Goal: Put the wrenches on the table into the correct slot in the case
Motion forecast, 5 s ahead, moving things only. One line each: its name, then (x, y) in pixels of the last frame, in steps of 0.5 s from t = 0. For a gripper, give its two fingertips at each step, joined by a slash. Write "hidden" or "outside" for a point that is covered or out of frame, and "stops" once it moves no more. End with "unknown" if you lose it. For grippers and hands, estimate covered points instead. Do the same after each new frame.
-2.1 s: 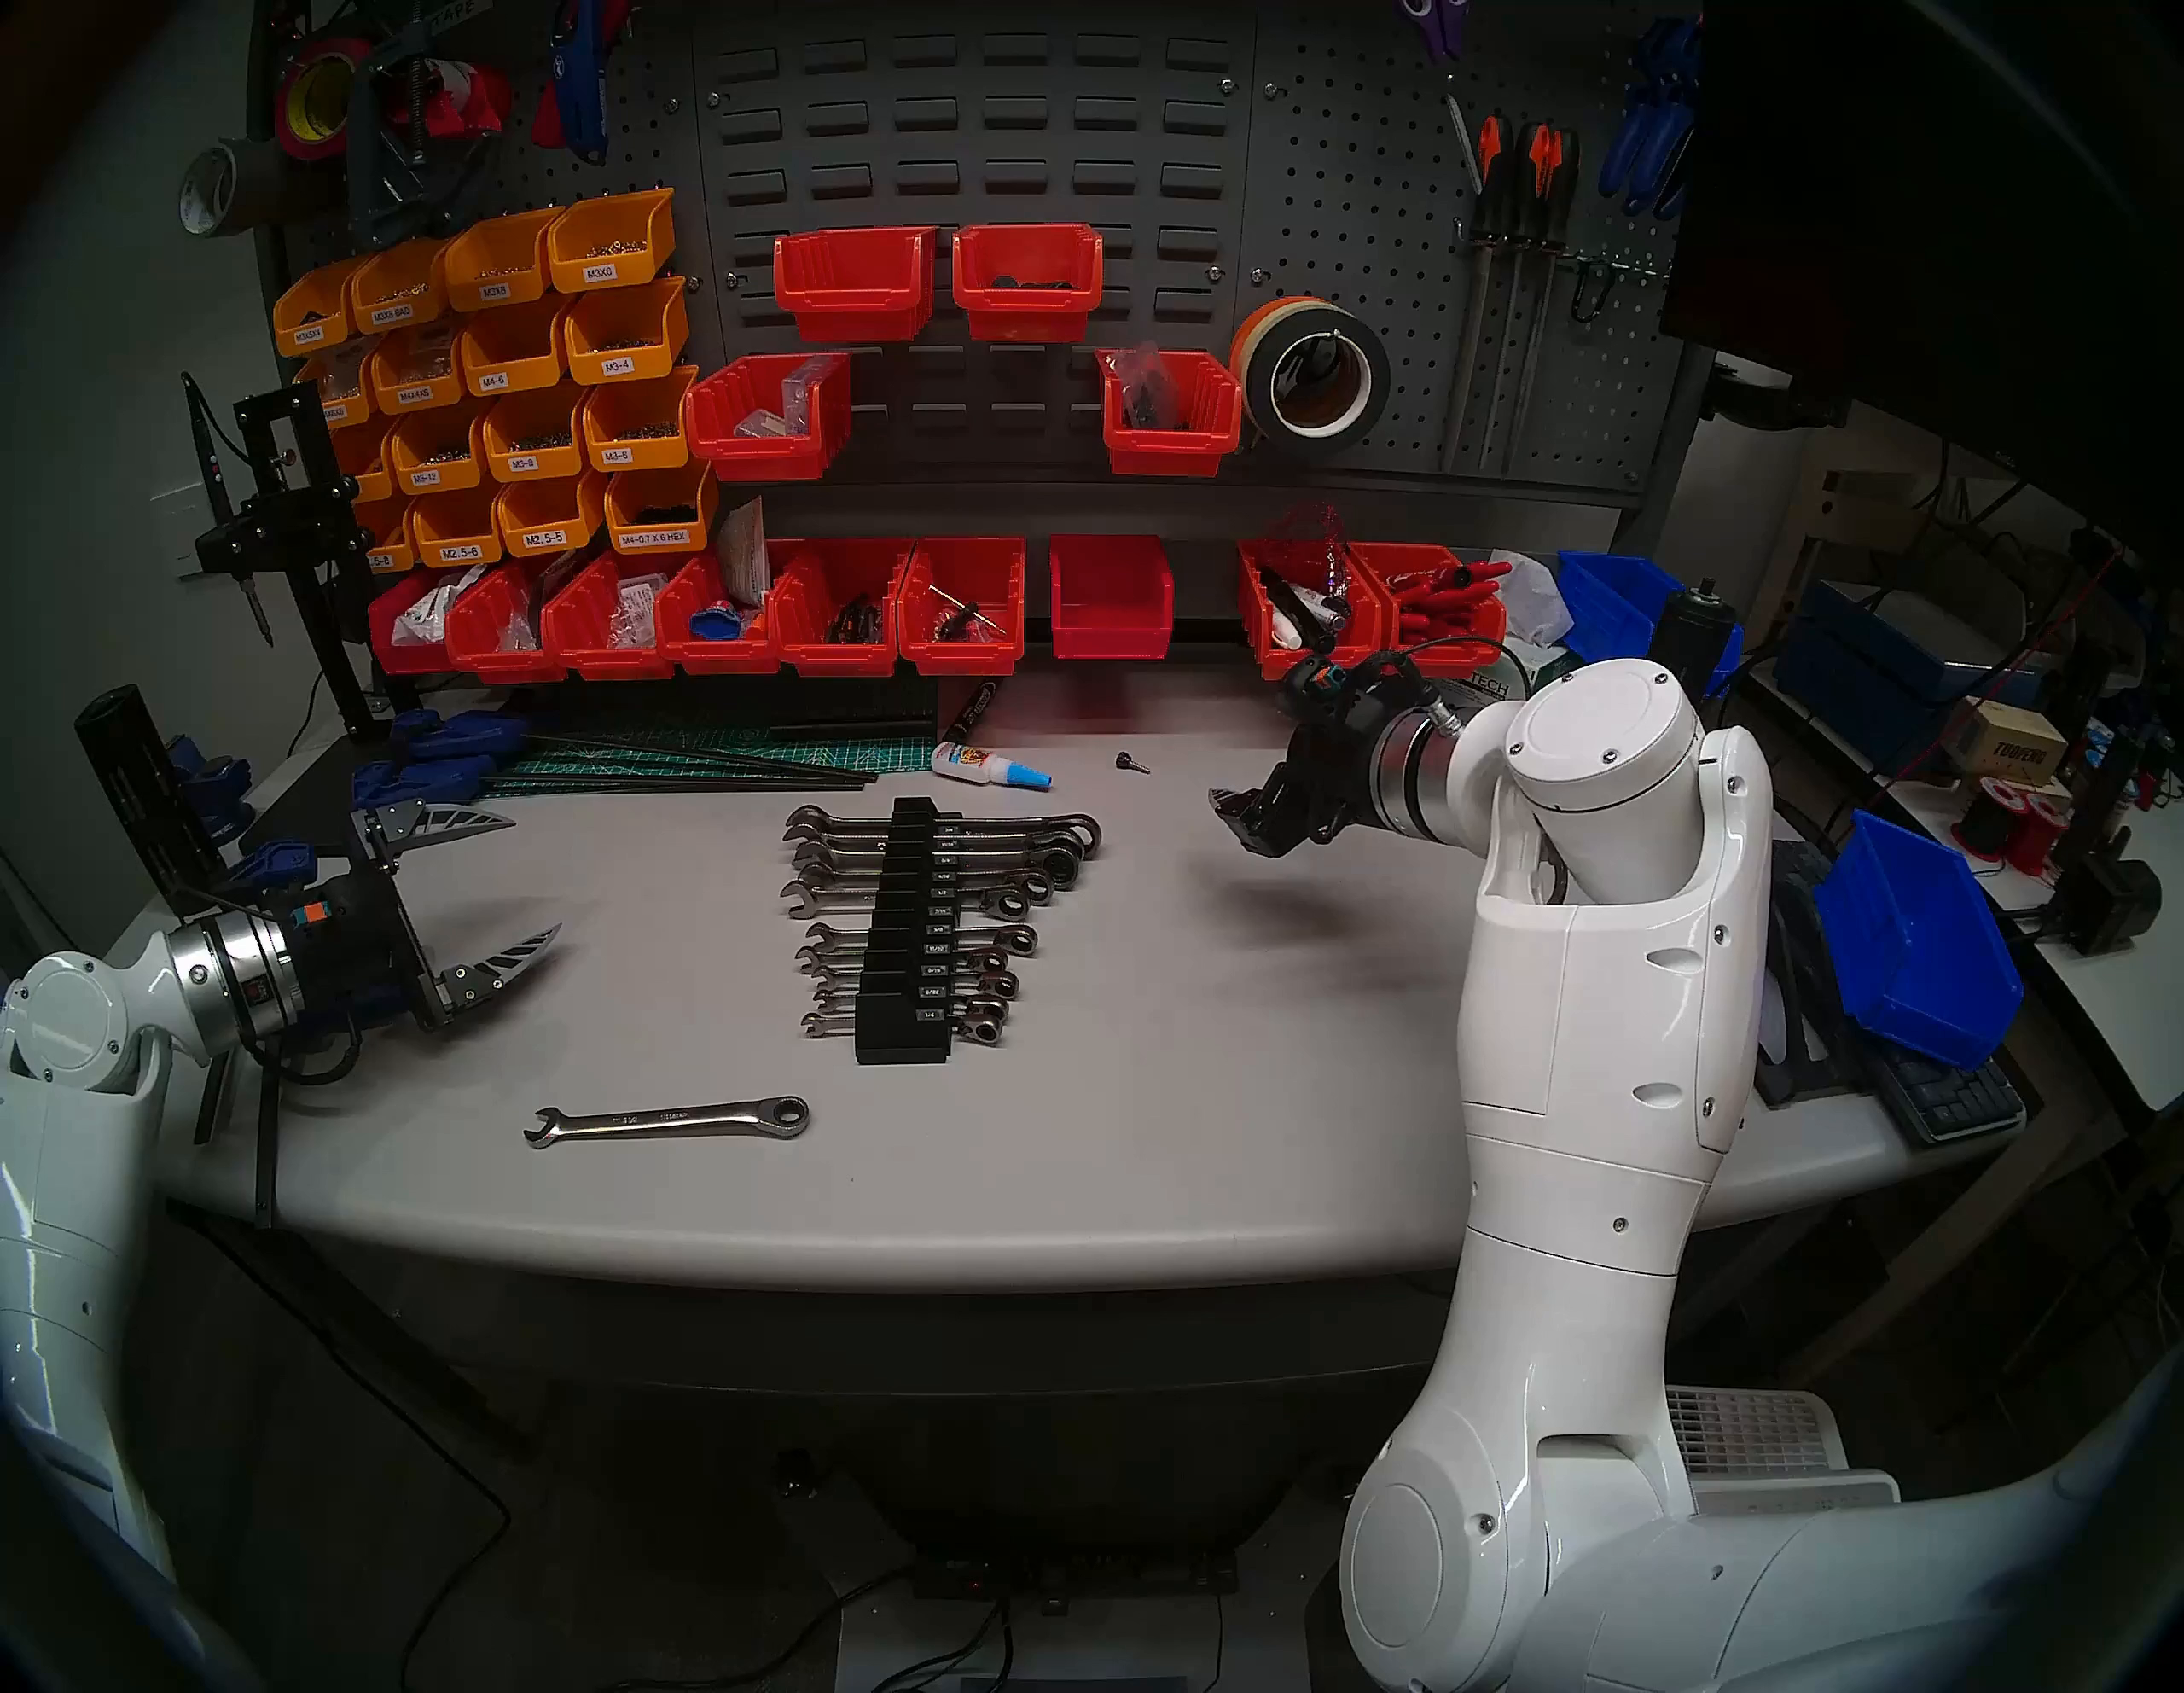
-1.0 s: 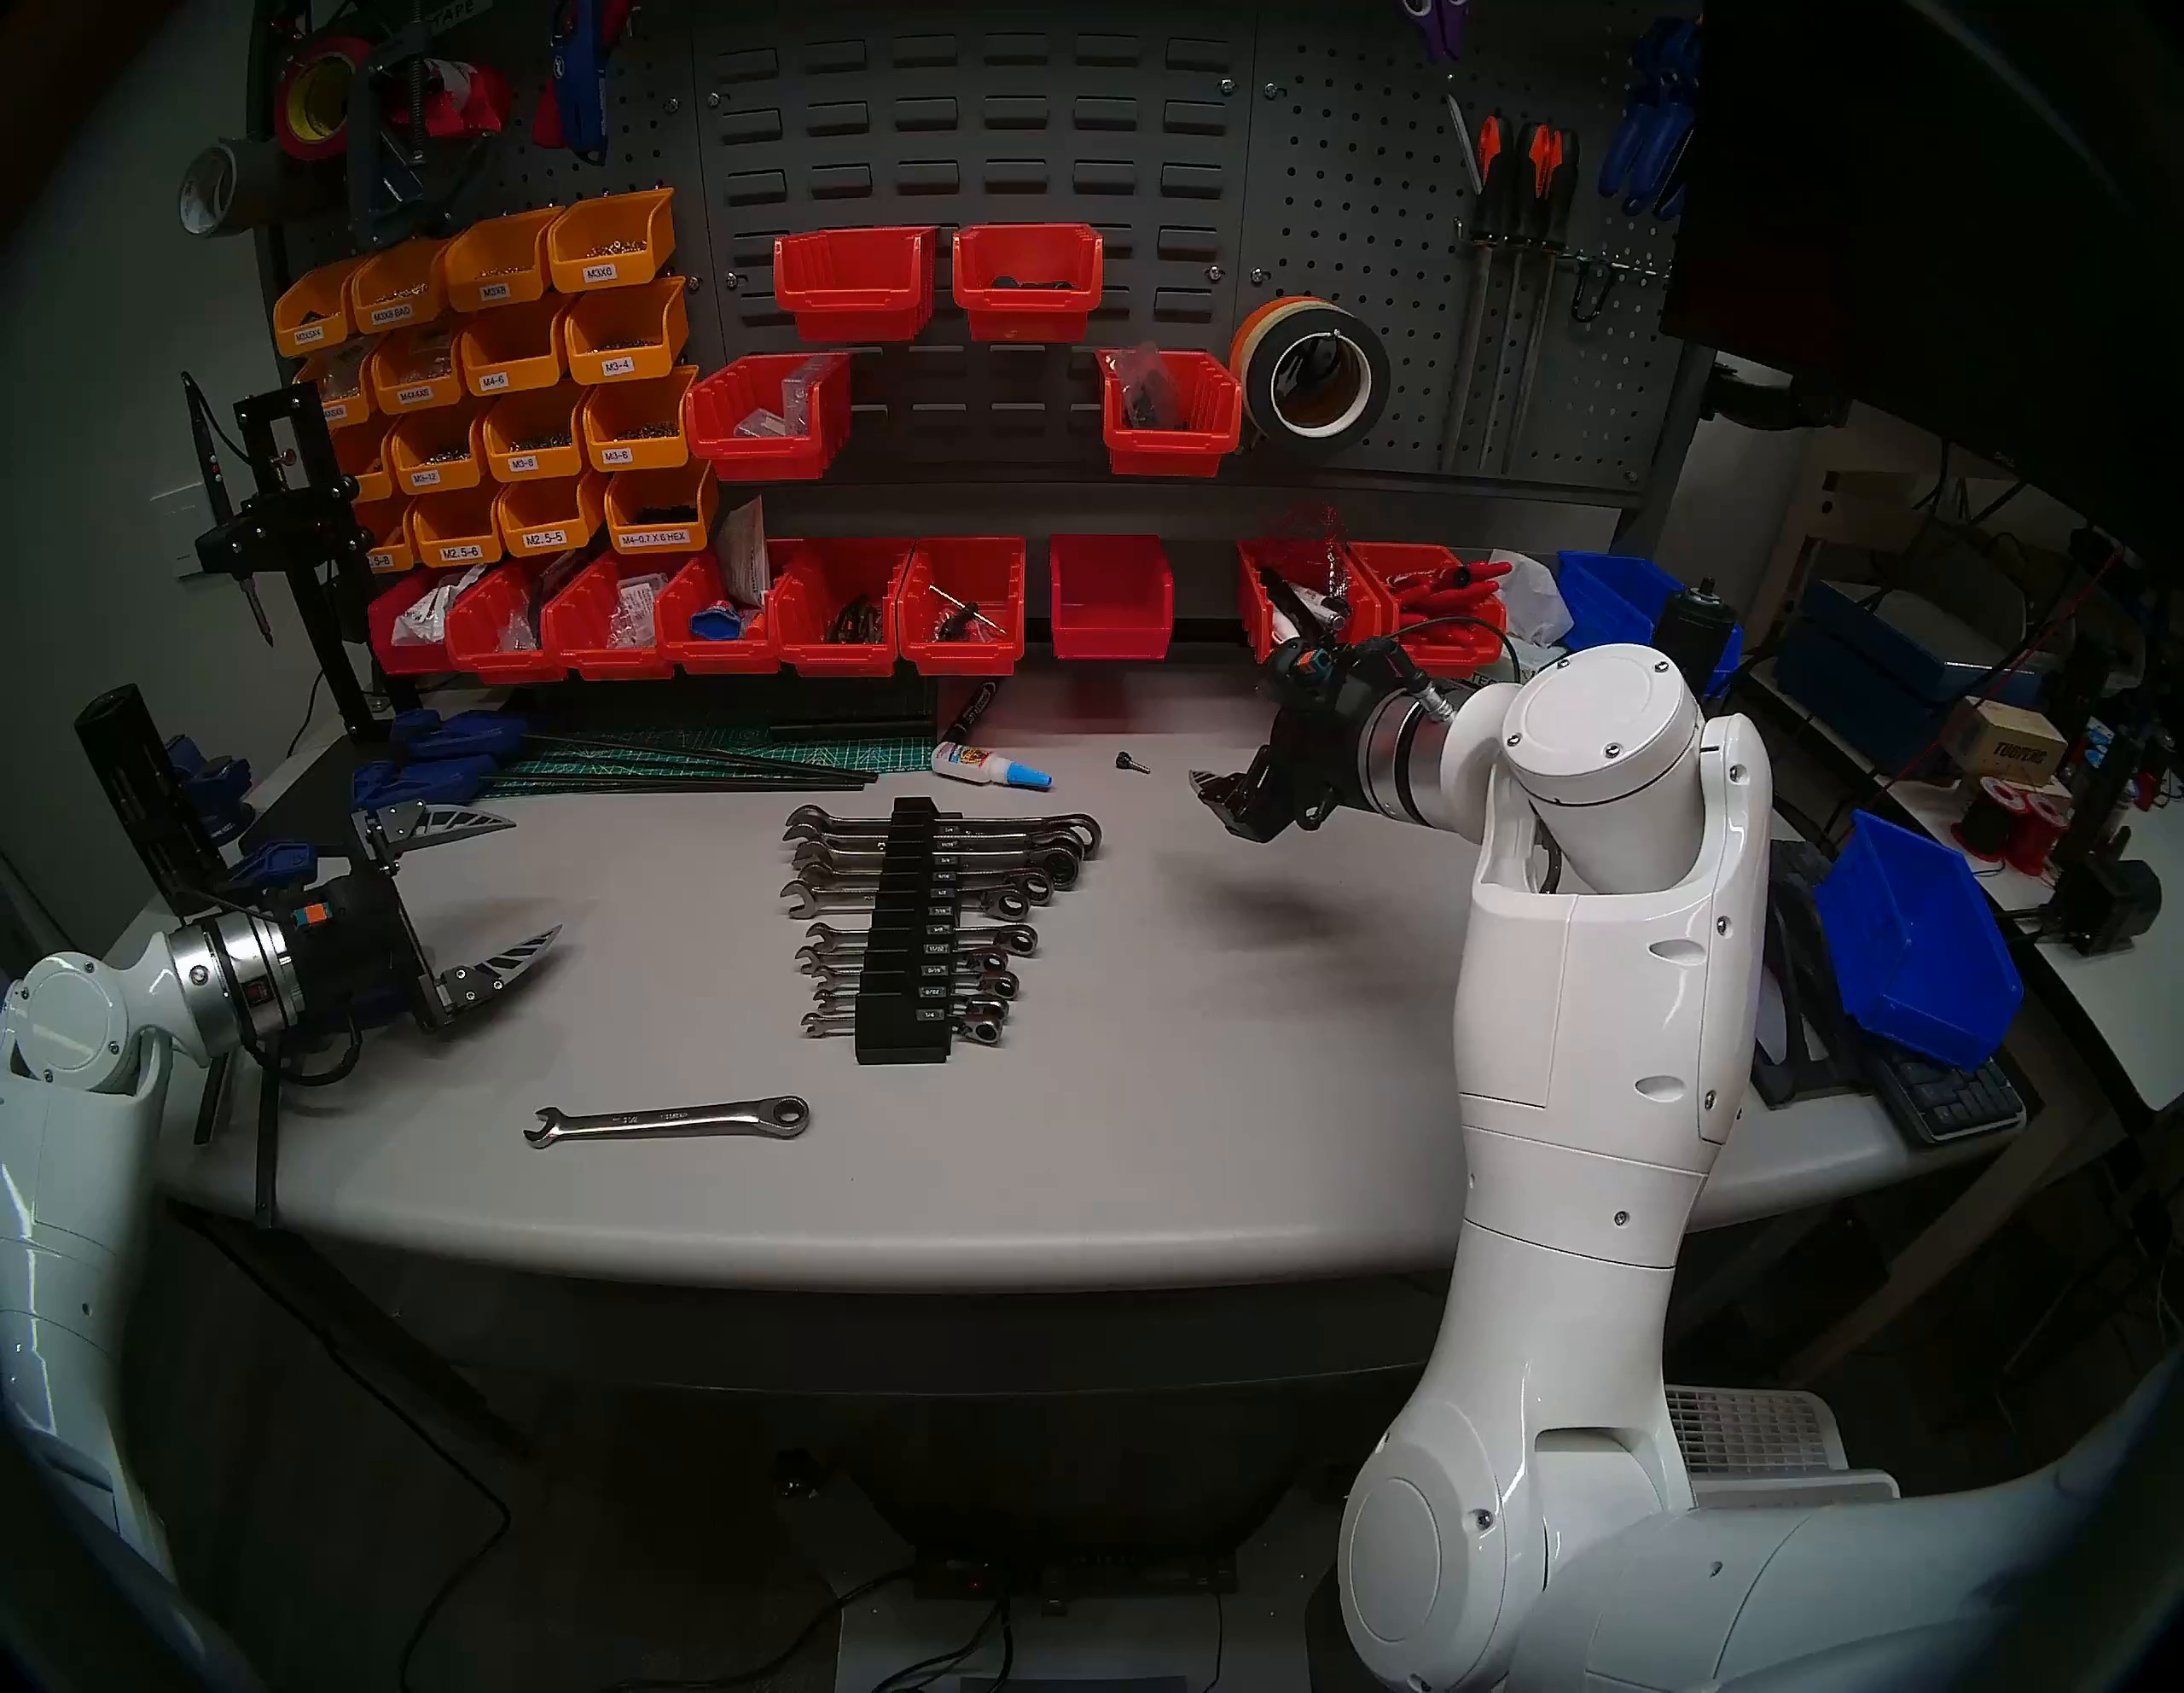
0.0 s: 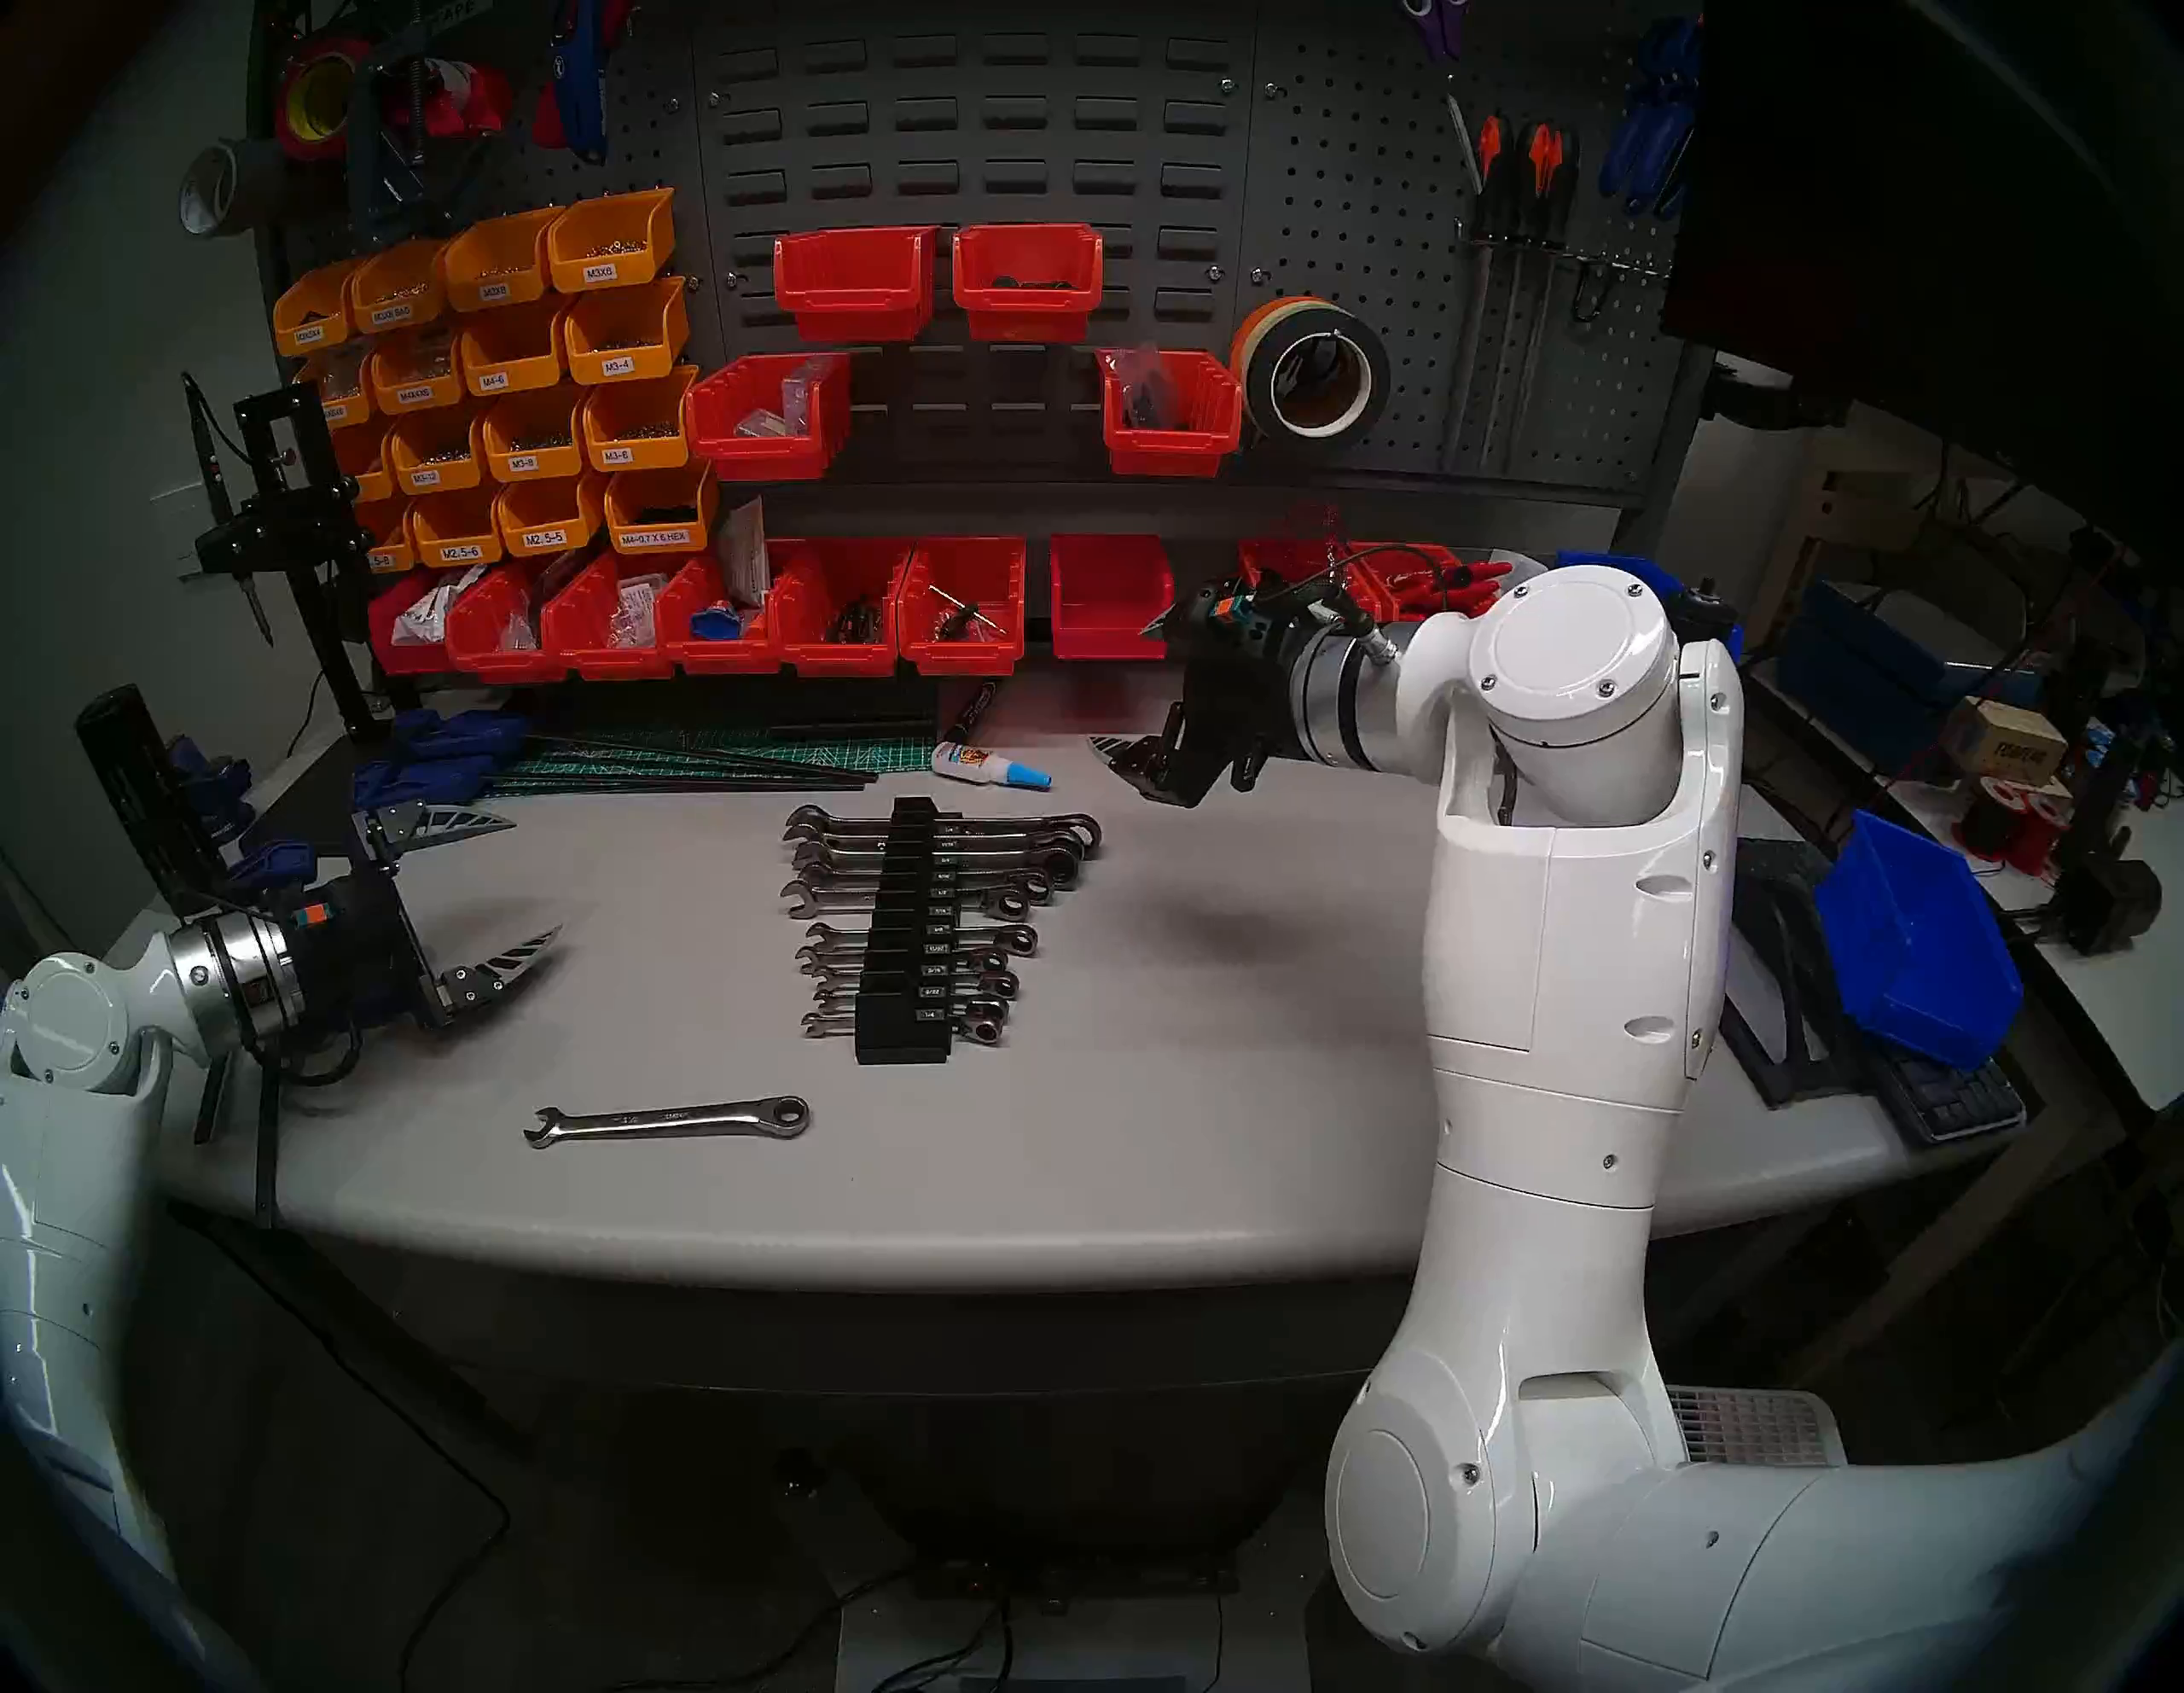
robot's right gripper: (1190, 642)/(1138, 743) (1157, 631)/(1109, 737) (1116, 616)/(1068, 726) (1068, 625)/(1028, 743) (1042, 656)/(1016, 785) (1049, 710)/(1035, 843) (1032, 795)/(1040, 934) (1047, 864)/(1076, 1003) (1028, 875)/(1064, 1016) (970, 898)/(1013, 1040) (923, 908)/(965, 1045)

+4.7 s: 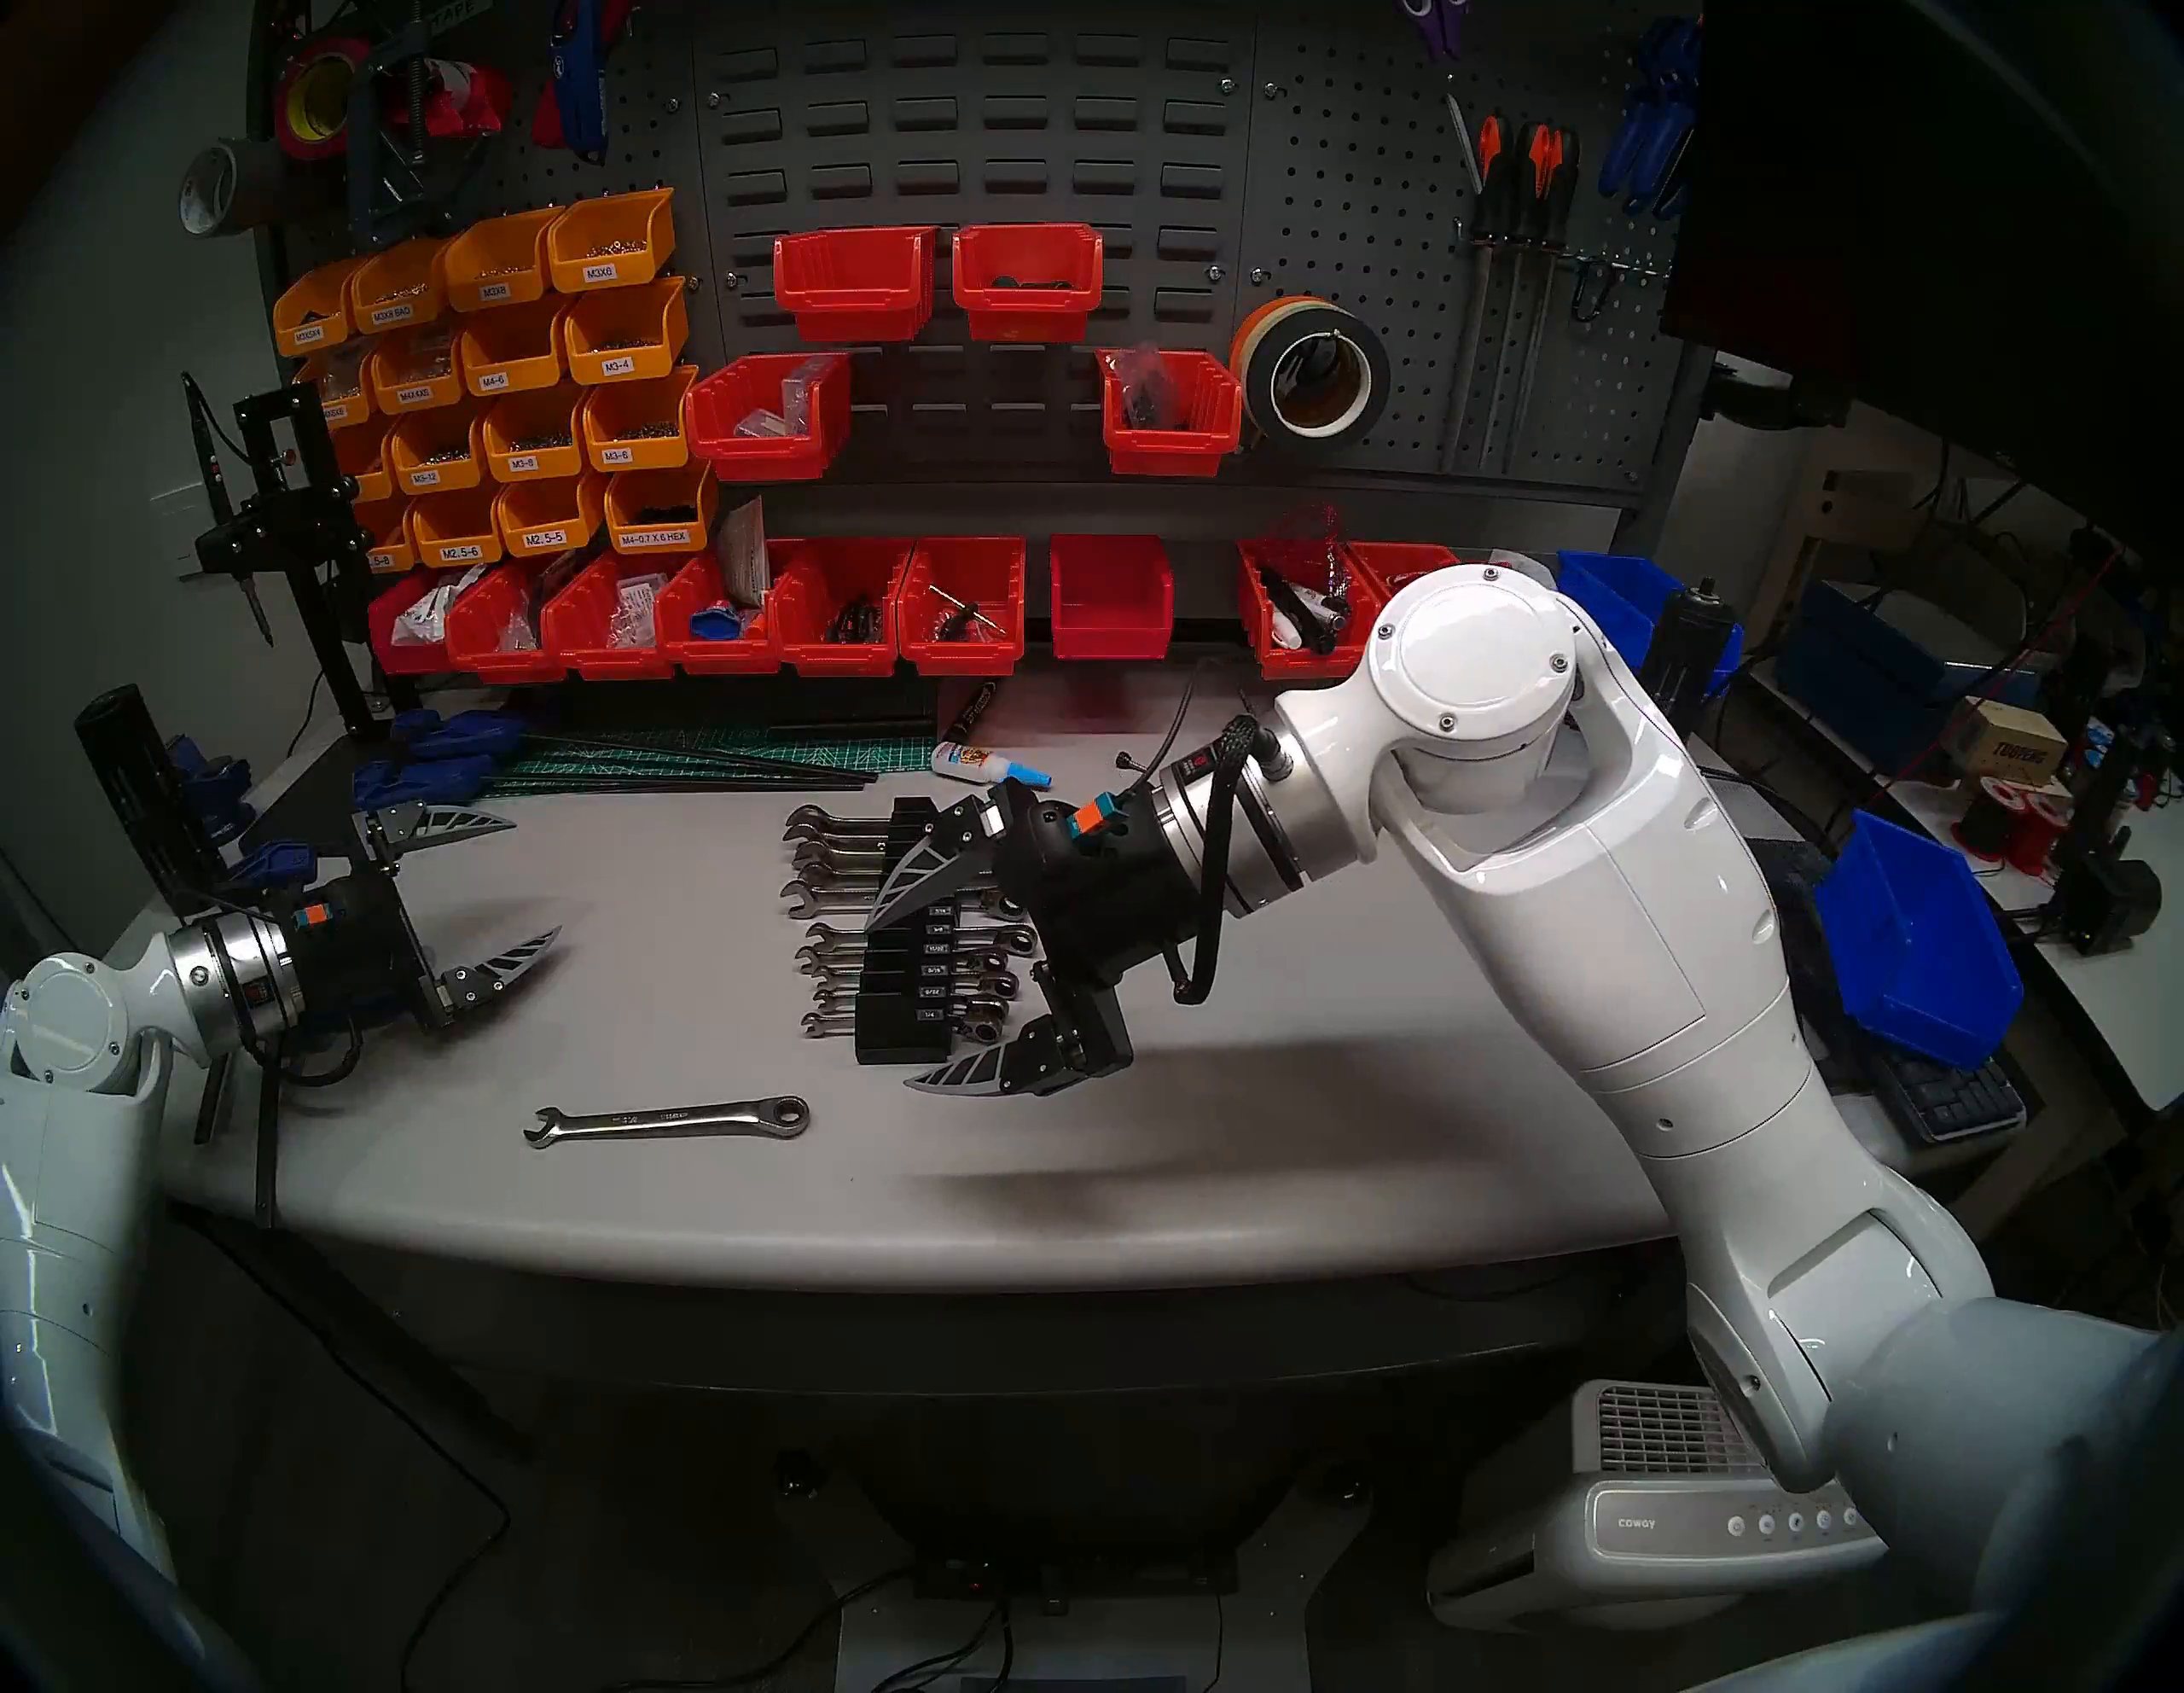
robot's right gripper: (943, 904)/(988, 1047) (925, 900)/(962, 1033) (917, 883)/(952, 1016) (905, 877)/(943, 1013) (801, 899)/(855, 1046) (683, 953)/(748, 1109) (671, 1054)/(748, 1198) (675, 1085)/(763, 1220) (664, 1081)/(756, 1217) (661, 1120)/(757, 1250) (658, 1092)/(753, 1223)

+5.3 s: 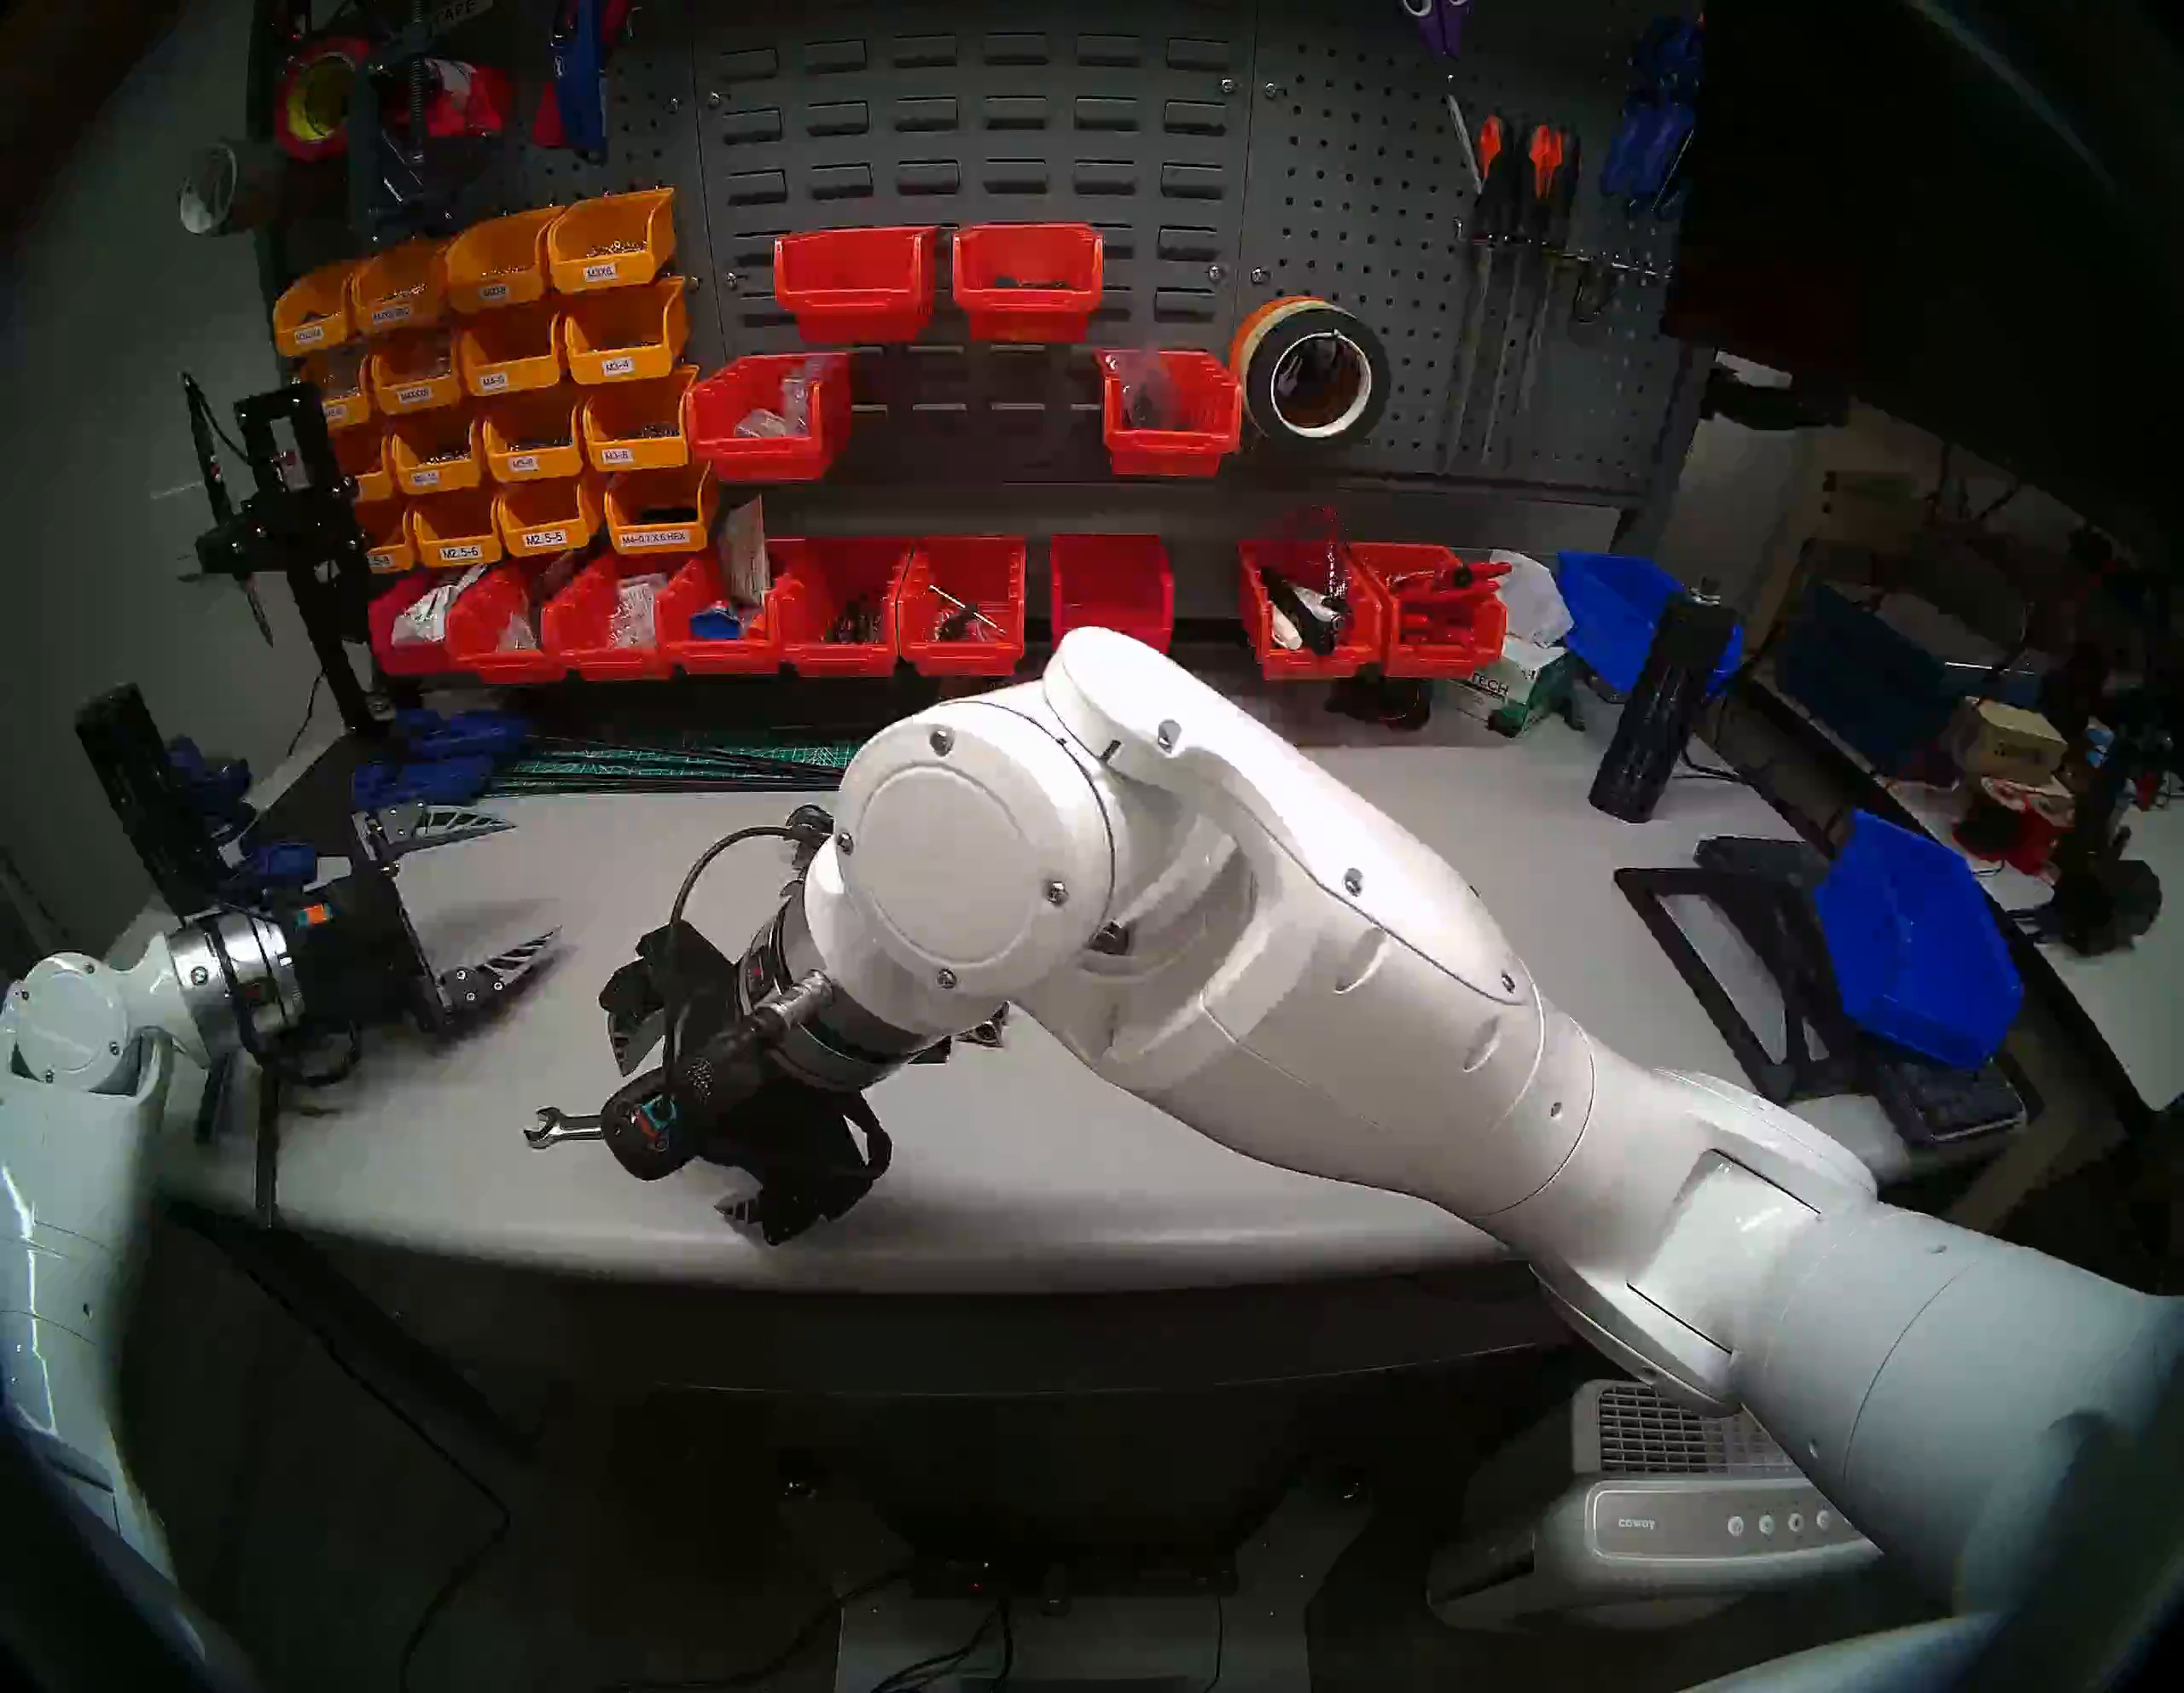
robot's right gripper: (669, 1043)/(761, 1173) (664, 1062)/(759, 1187) (626, 1058)/(717, 1185) (622, 1062)/(697, 1187) (629, 1045)/(695, 1173) (653, 1041)/(716, 1170) (678, 1045)/(749, 1167) (681, 1055)/(735, 1183) (672, 1057)/(725, 1182) stops

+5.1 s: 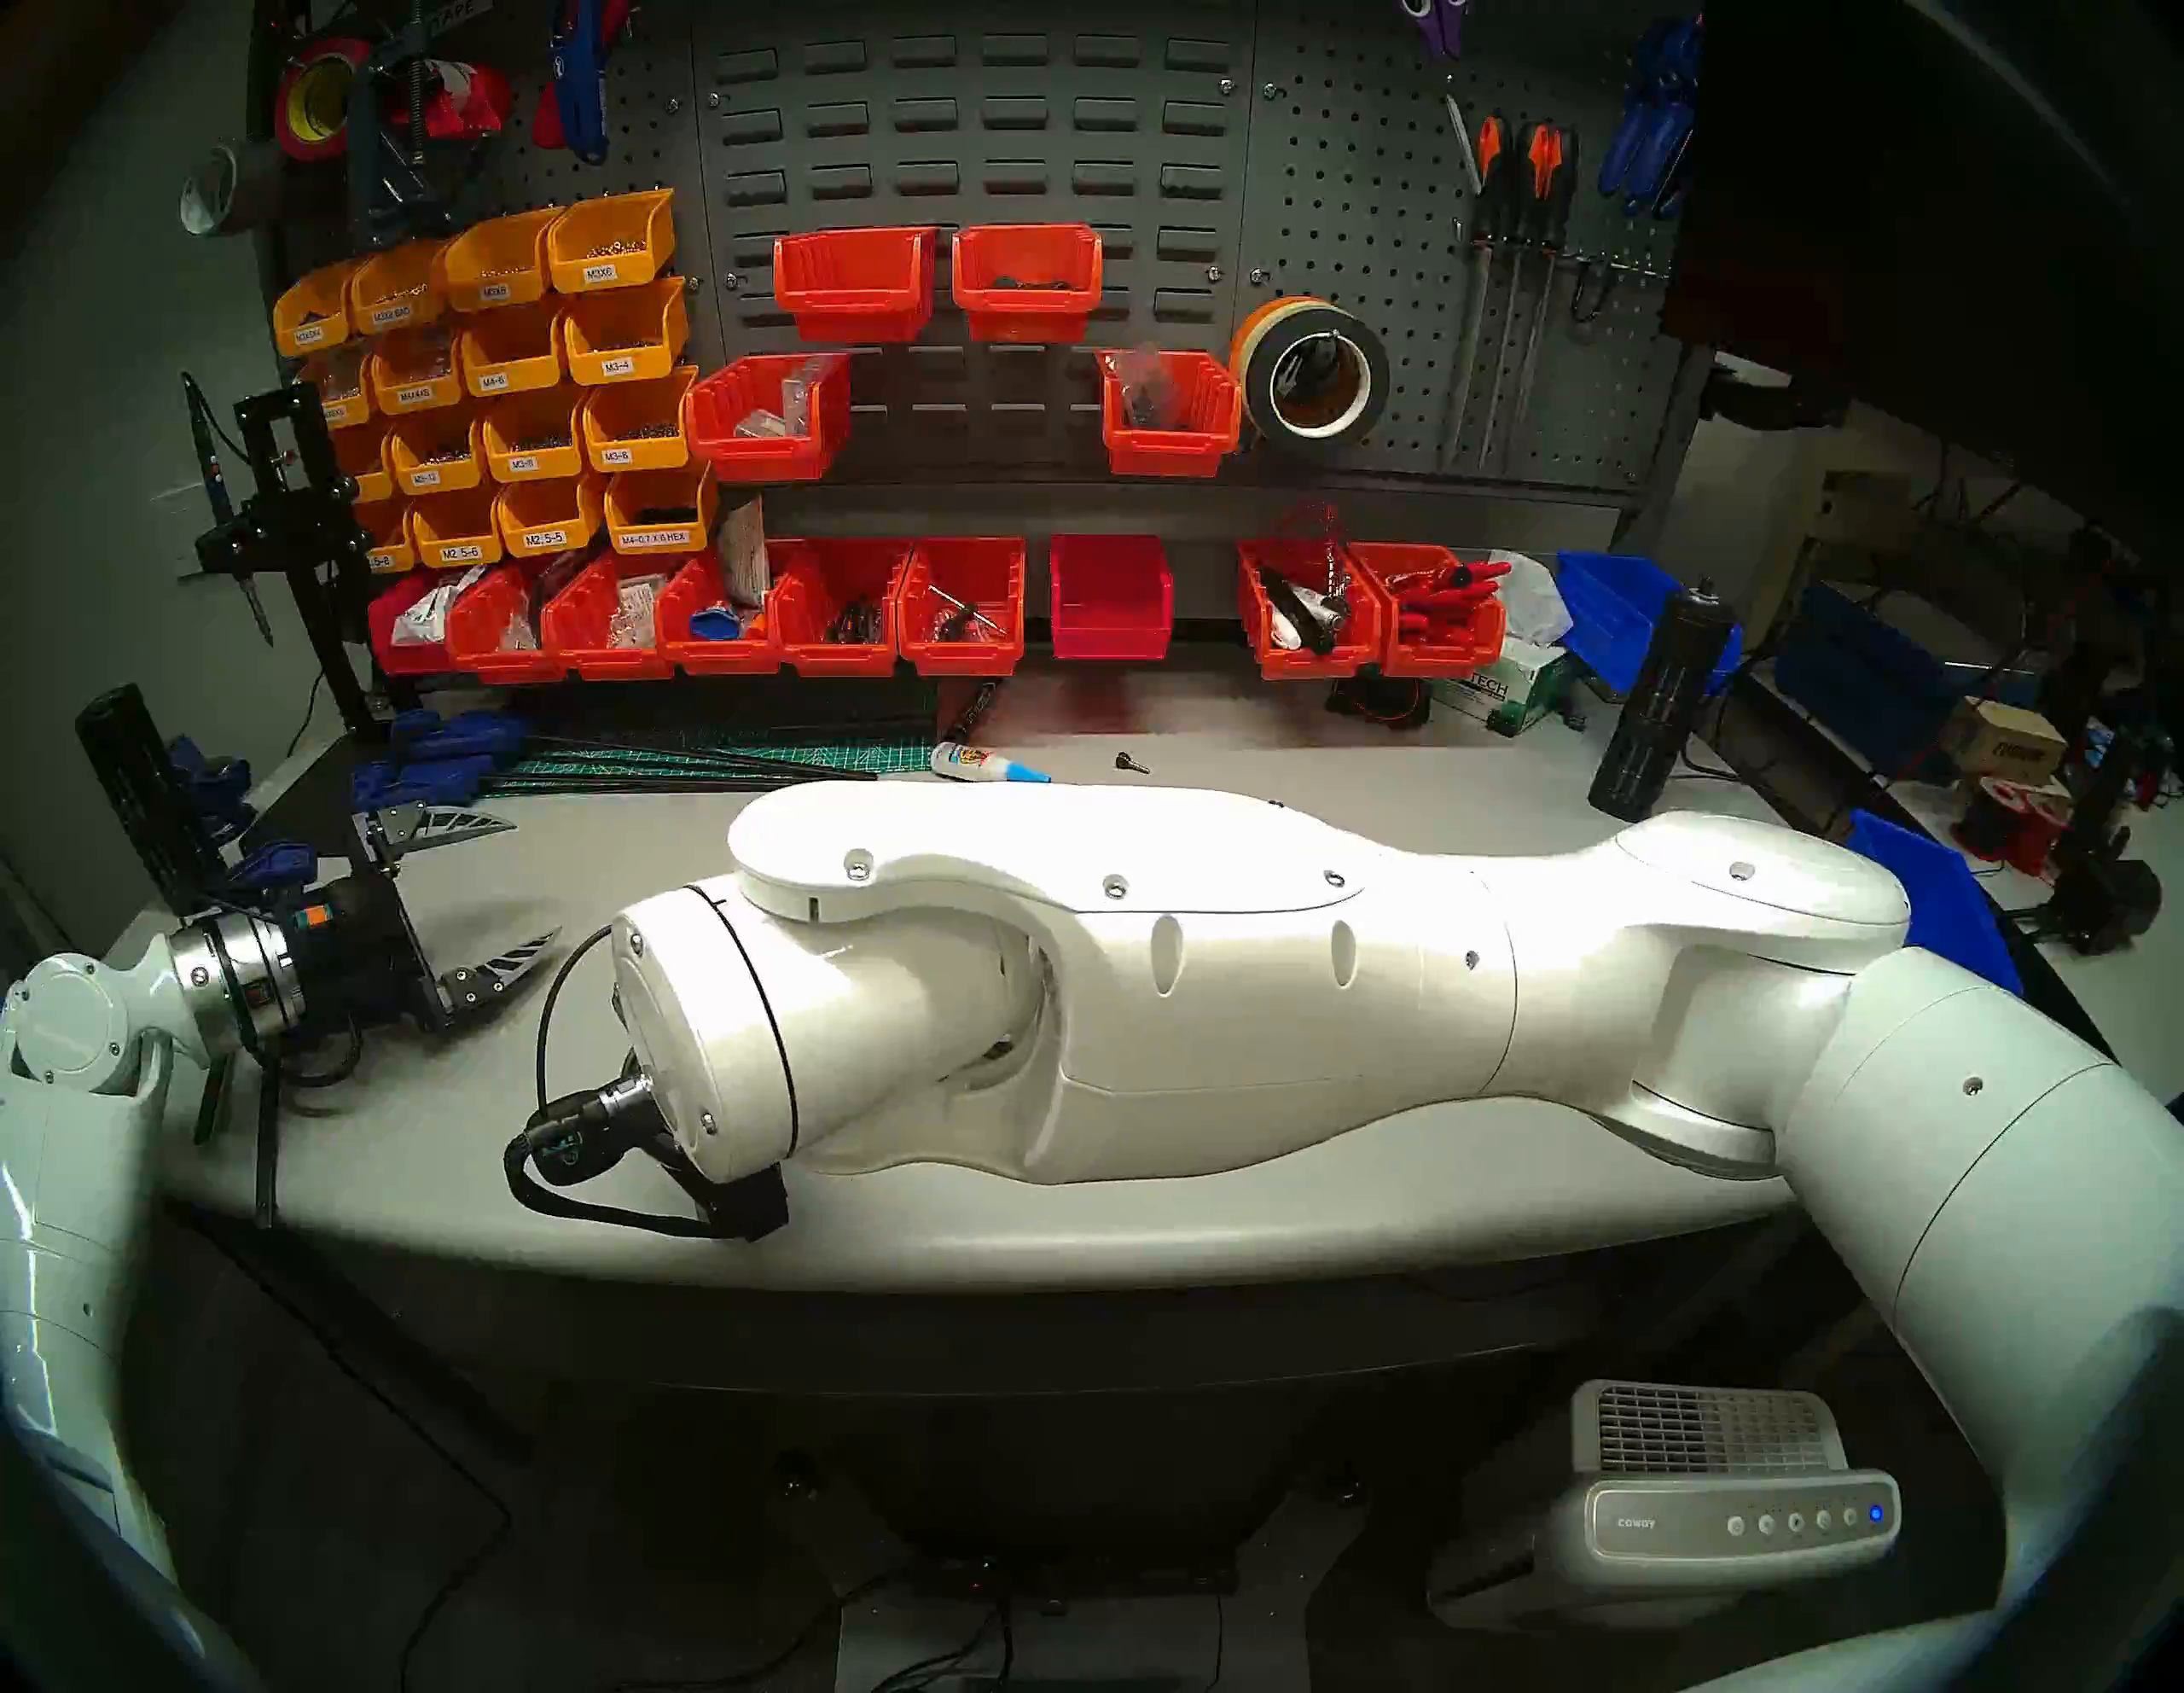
robot's right gripper: (673, 1045)/(720, 1163) (669, 1027)/(714, 1143) (669, 1015)/(711, 1132) (676, 1009)/(715, 1127) (691, 1002)/(727, 1120) (712, 994)/(745, 1111) (715, 992)/(747, 1110) (716, 992)/(748, 1110) (746, 1052)/(747, 1056) stops

